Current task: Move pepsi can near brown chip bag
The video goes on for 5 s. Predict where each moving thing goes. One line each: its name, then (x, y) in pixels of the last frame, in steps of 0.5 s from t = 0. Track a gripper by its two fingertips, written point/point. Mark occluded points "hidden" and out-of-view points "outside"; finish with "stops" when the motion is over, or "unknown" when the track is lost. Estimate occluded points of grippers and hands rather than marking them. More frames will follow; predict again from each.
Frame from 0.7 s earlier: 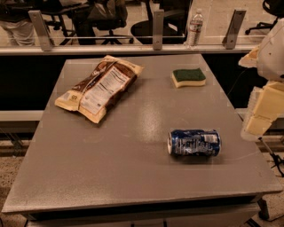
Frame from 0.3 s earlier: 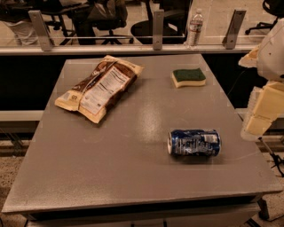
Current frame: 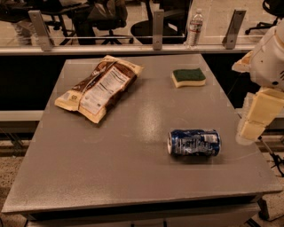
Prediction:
blue pepsi can: (194, 143) (194, 143) (194, 143) (194, 143) (194, 143) (193, 142) (192, 134) (187, 120) (177, 108) (164, 99) (156, 97)
robot gripper: (244, 141)/(242, 118) (234, 149)/(233, 123) (224, 157)/(223, 128) (217, 164)/(215, 133) (214, 170)/(211, 135) (208, 160)/(207, 136) (205, 149)/(204, 129) (199, 134)/(198, 116) (187, 120)/(187, 104) (172, 111)/(174, 95) (162, 109)/(165, 94)

